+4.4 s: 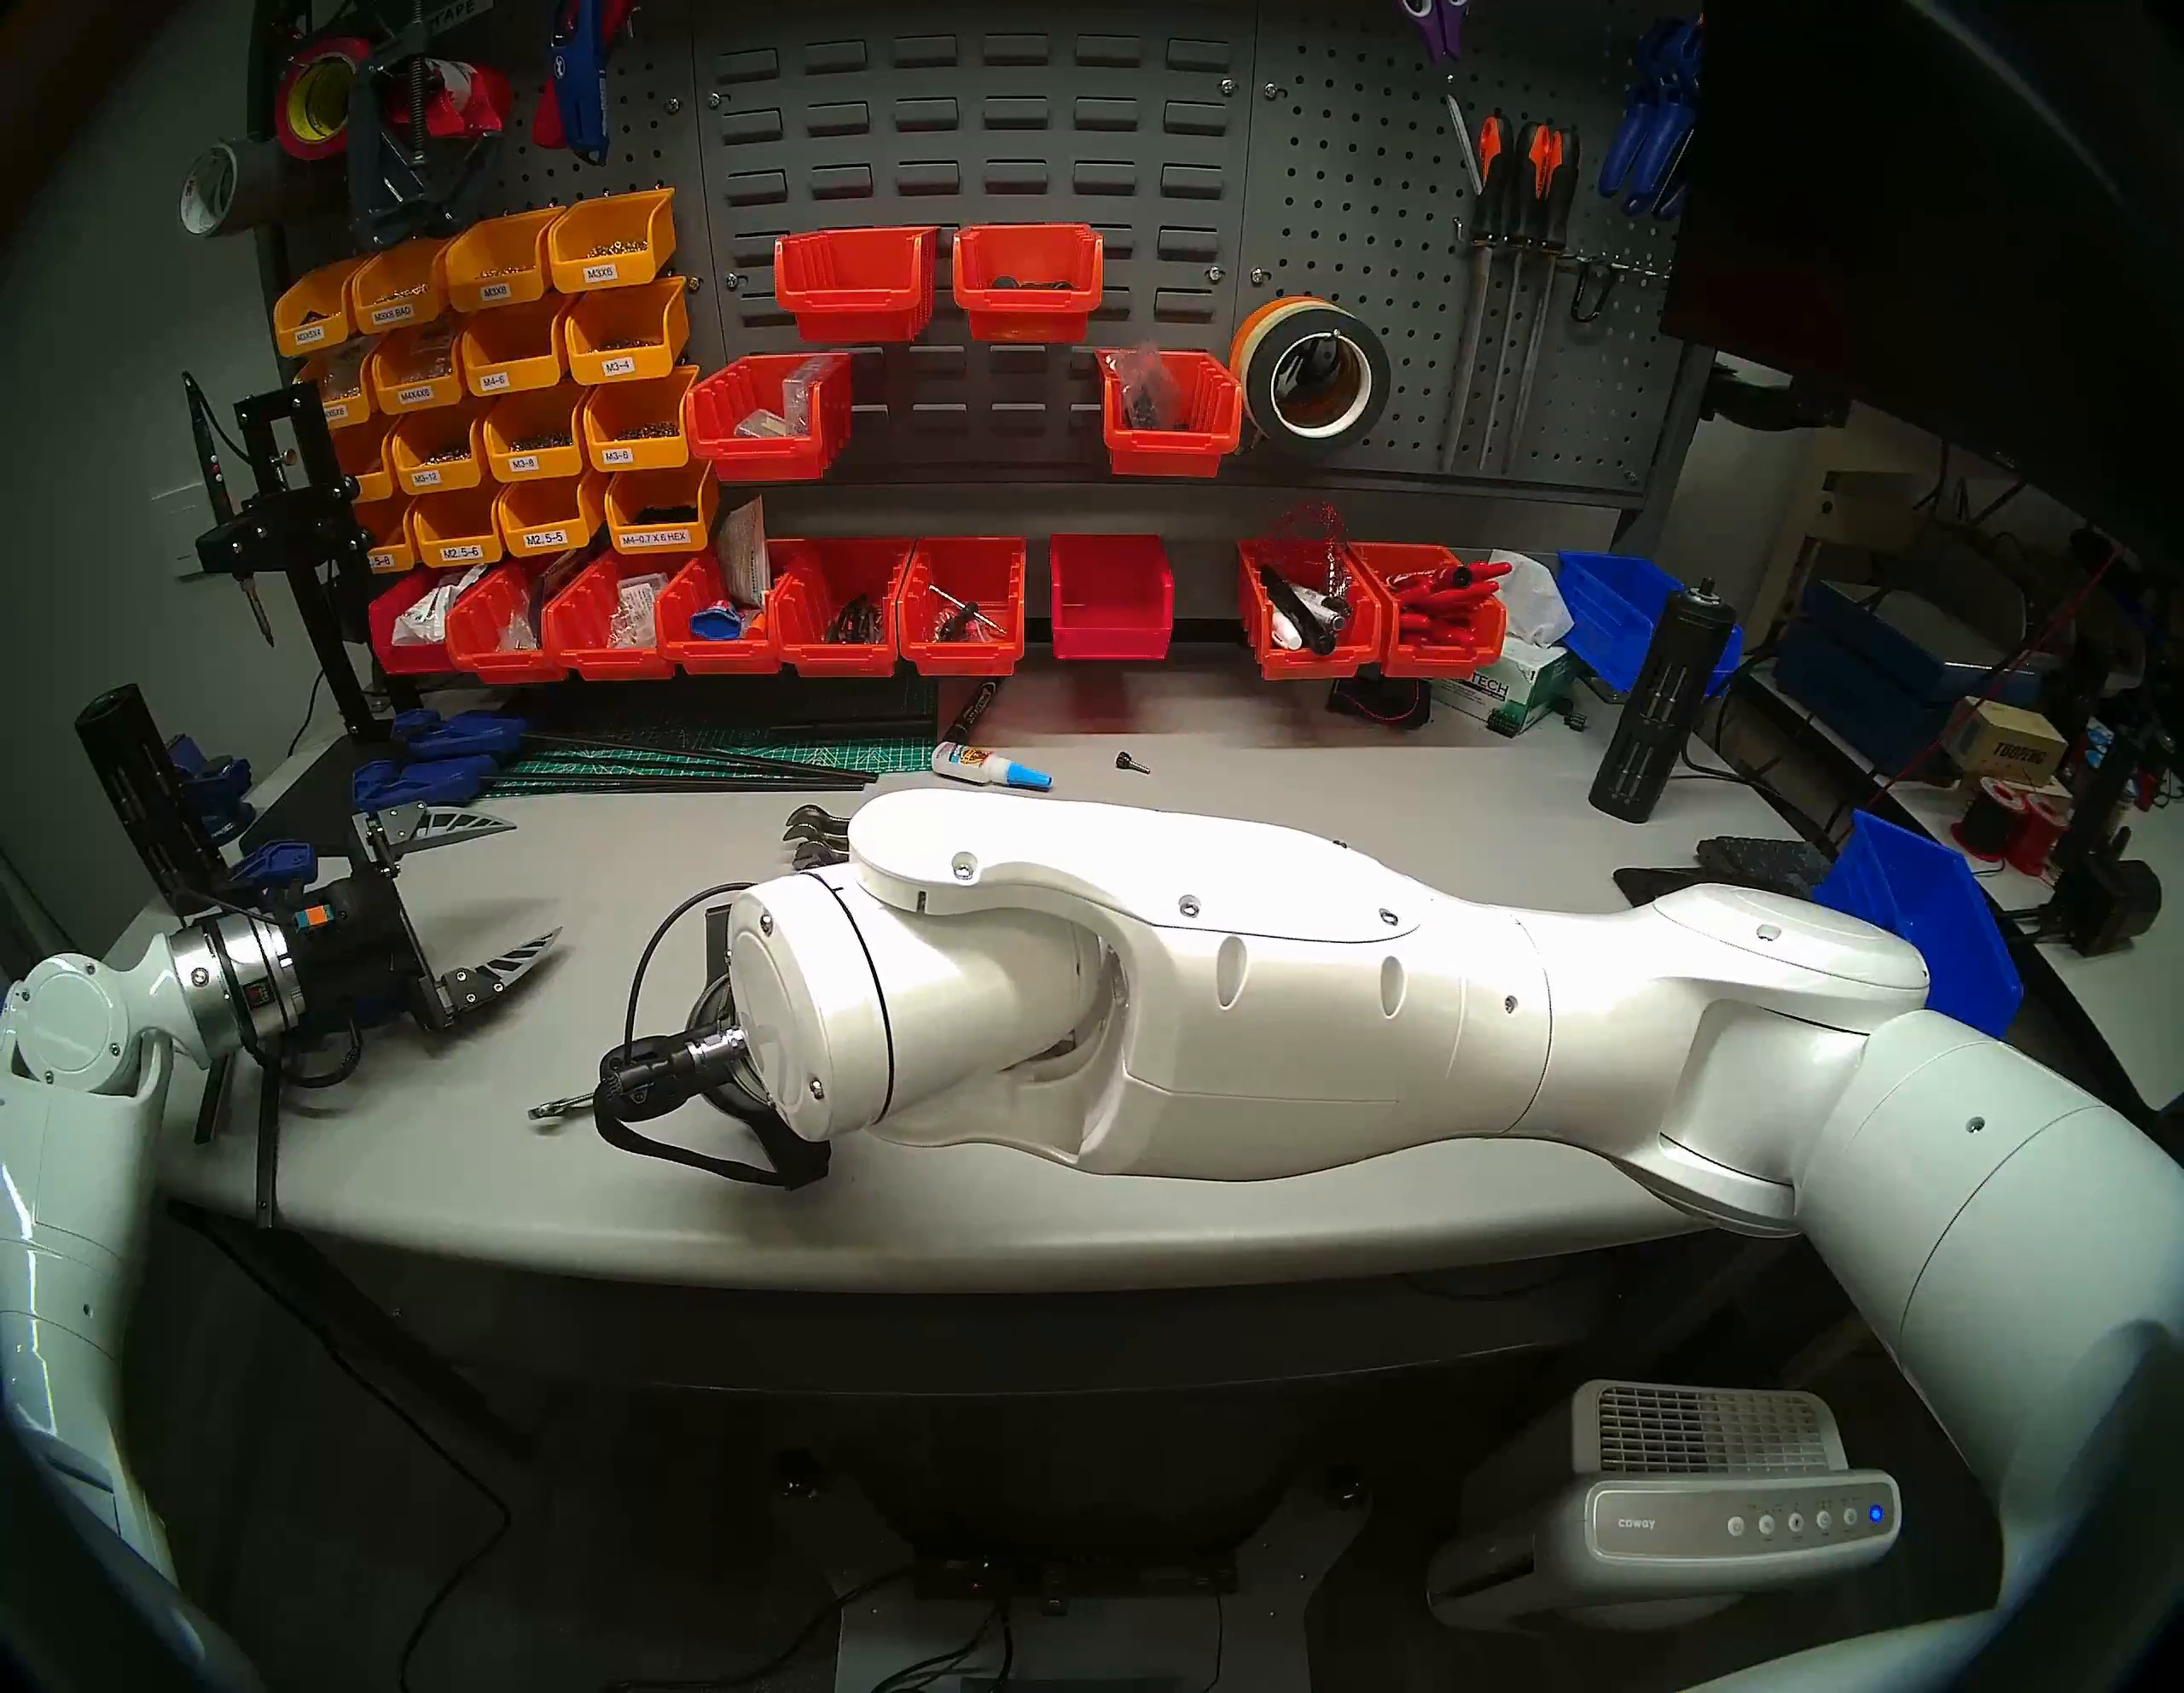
silver combination wrench: (672, 1106) (681, 1106) (689, 1106) (699, 1098) (708, 1083) (700, 1077) (705, 1038) (709, 998) (749, 972) (798, 949) (846, 967)
robot's right gripper: (746, 1053)/(747, 1057) (752, 1053)/(753, 1057) (764, 1046)/(765, 1049) (768, 1028)/(770, 1032) (771, 1015)/(772, 1018) (755, 1017)/(756, 1020) (738, 982)/(740, 985) (751, 921)/(752, 925) (789, 895)/(790, 898) (850, 891)/(851, 894) (906, 930)/(907, 933)

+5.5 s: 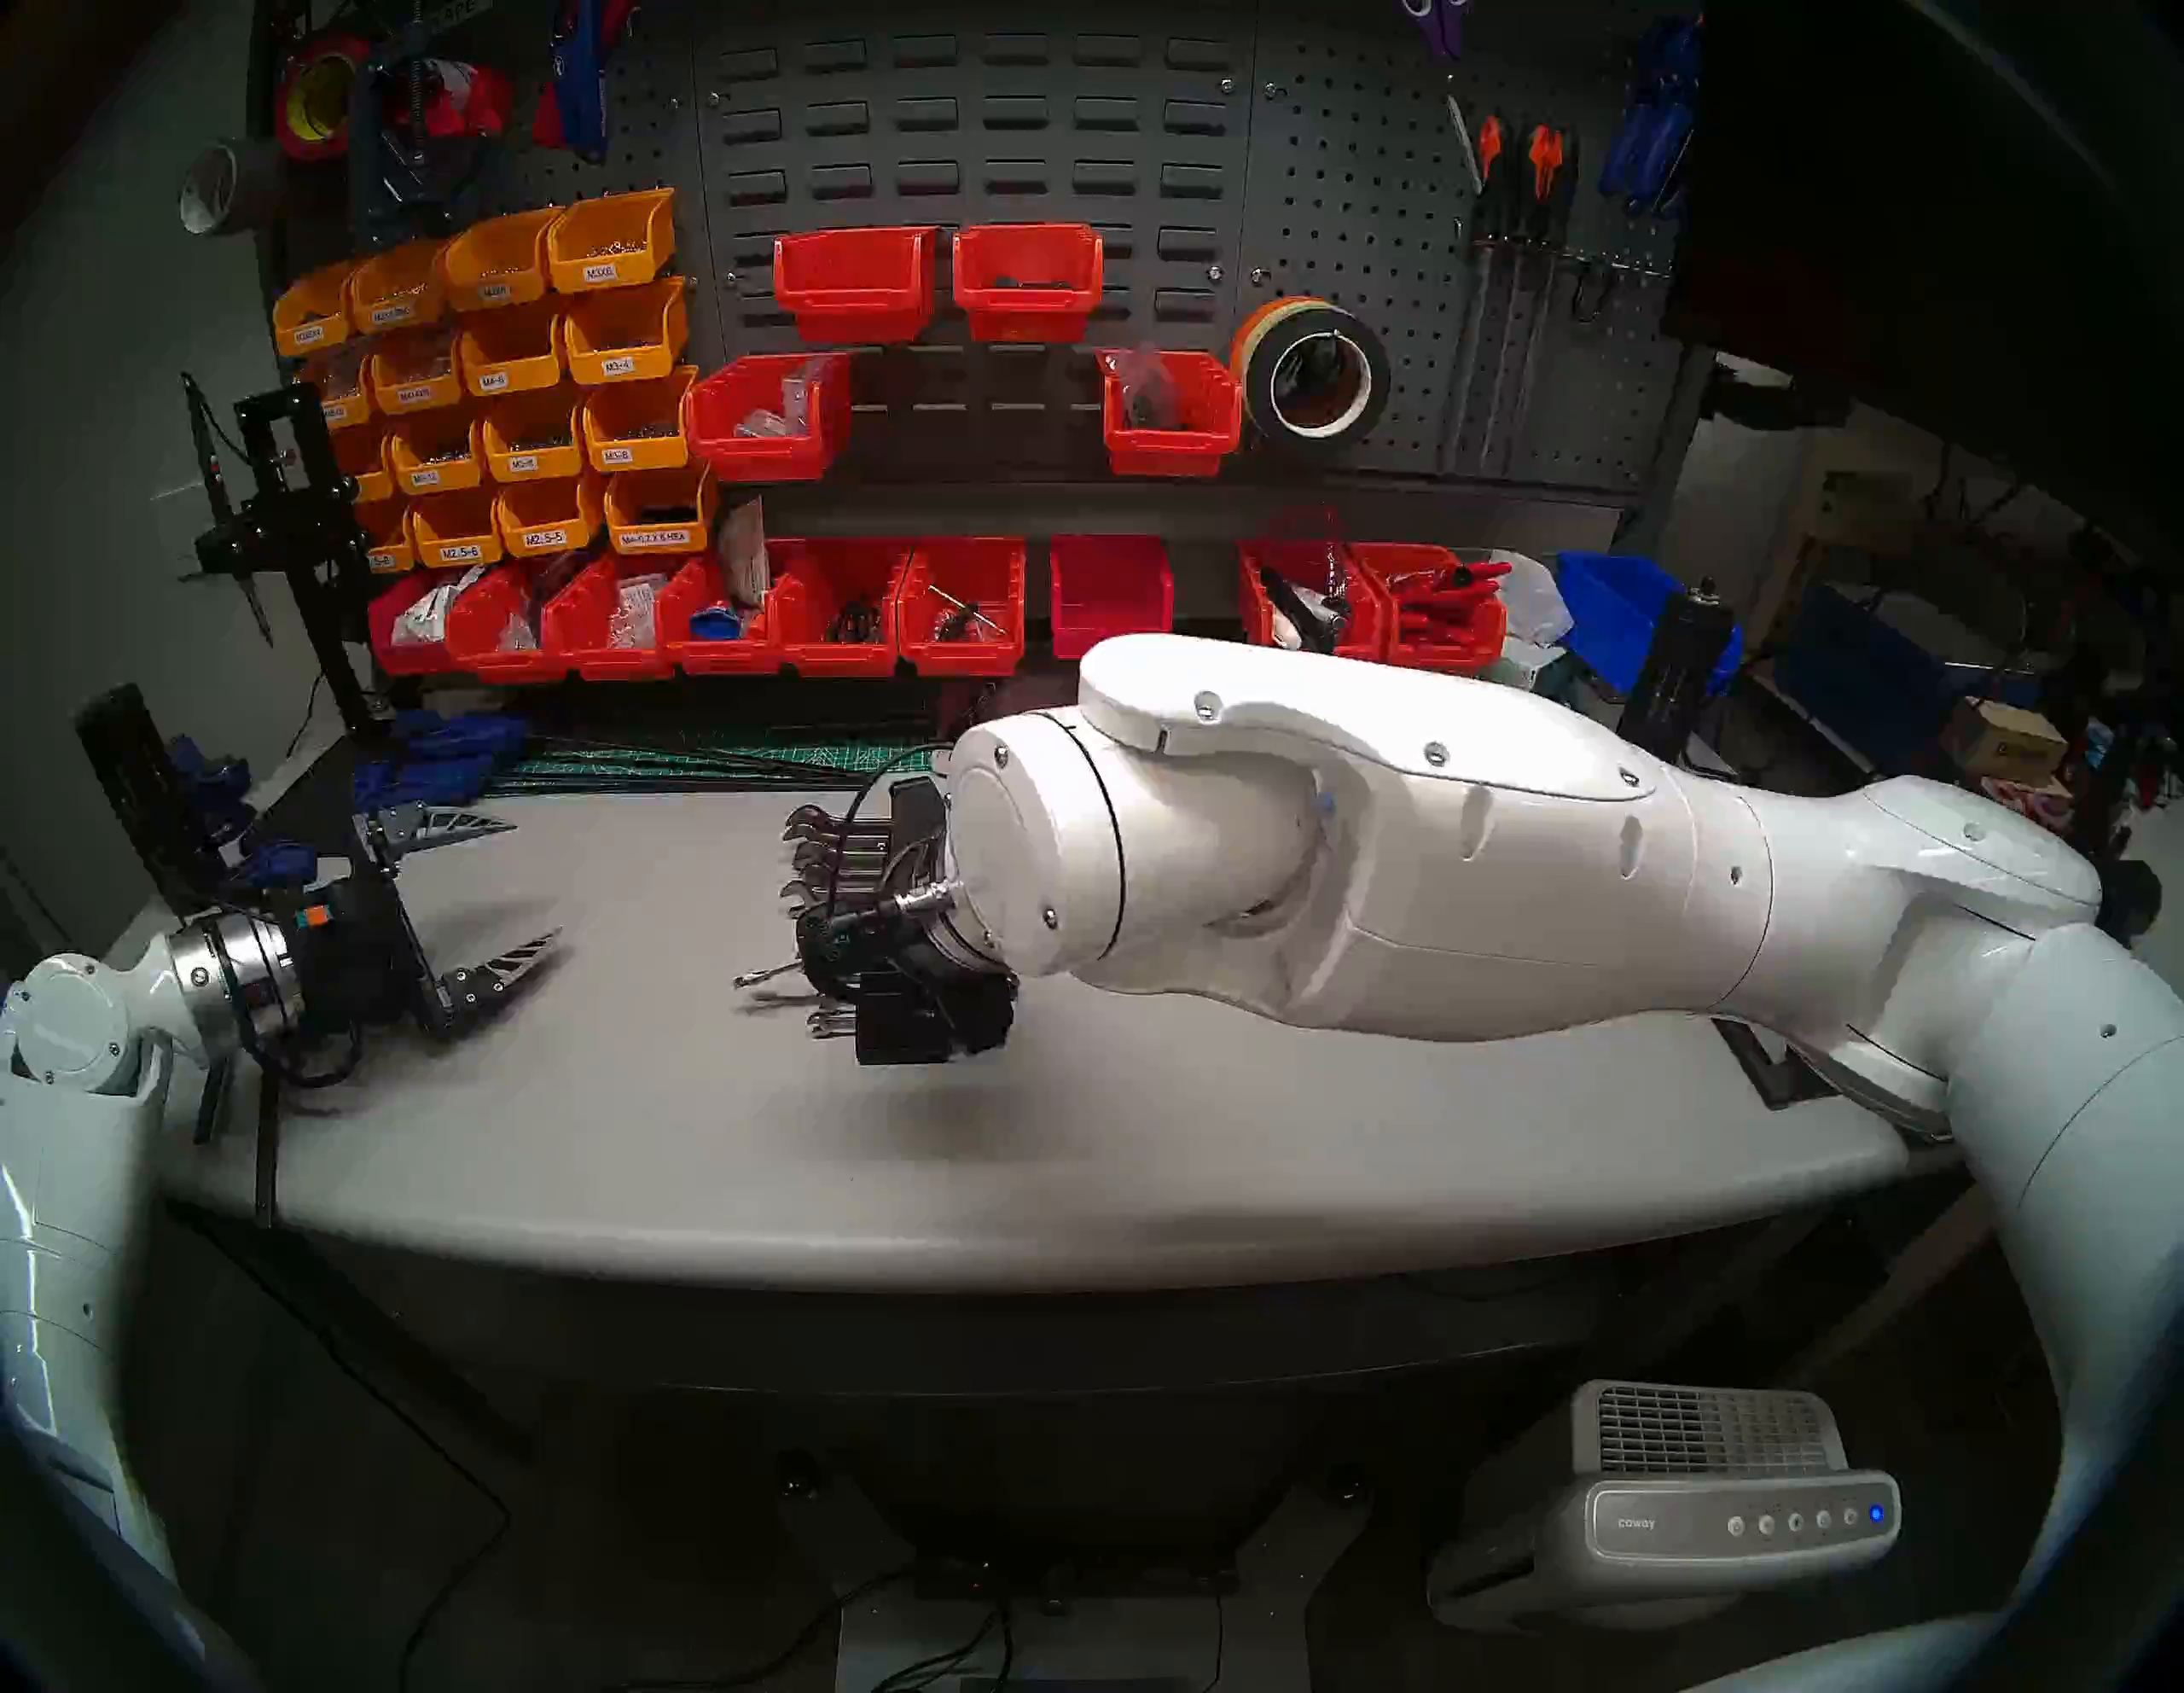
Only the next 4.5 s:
silver combination wrench: (870, 962) (876, 947) (895, 920) (892, 905) (870, 901) (862, 896) (854, 888) stops
robot's right gripper: (921, 926)/(922, 929) (925, 921)/(926, 924) (957, 882)/(958, 885) (945, 894)/(945, 898) (947, 887)/(947, 891) stops

